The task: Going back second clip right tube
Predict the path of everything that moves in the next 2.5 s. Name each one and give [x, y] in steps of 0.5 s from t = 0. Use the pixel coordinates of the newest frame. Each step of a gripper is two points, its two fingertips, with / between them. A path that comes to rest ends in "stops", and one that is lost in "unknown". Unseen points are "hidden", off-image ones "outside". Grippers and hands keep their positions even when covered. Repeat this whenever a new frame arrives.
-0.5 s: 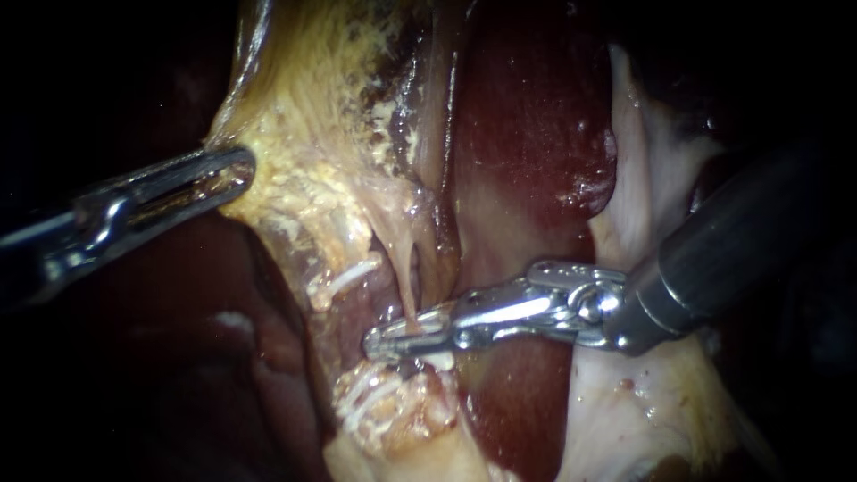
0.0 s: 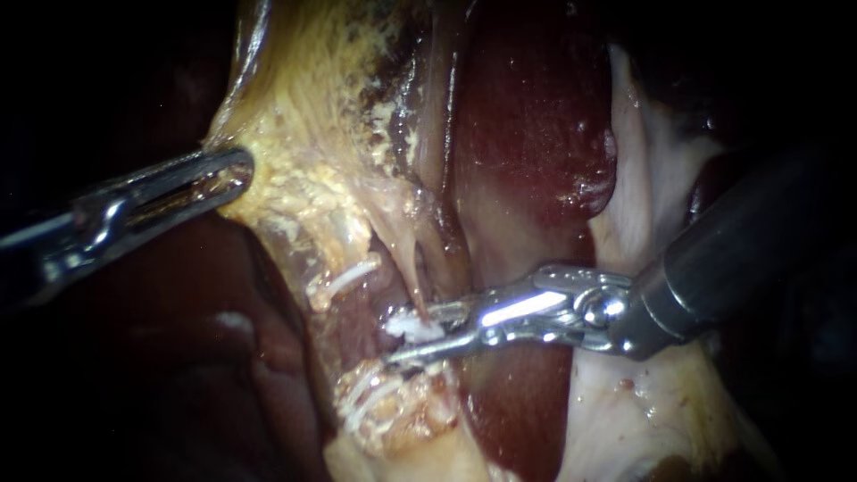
right gripper: [395, 317]/[386, 360] [412, 313]/[398, 375] [415, 294]/[396, 363] [416, 271]/[397, 341] [447, 261]/[449, 339] [474, 238]/[483, 324]

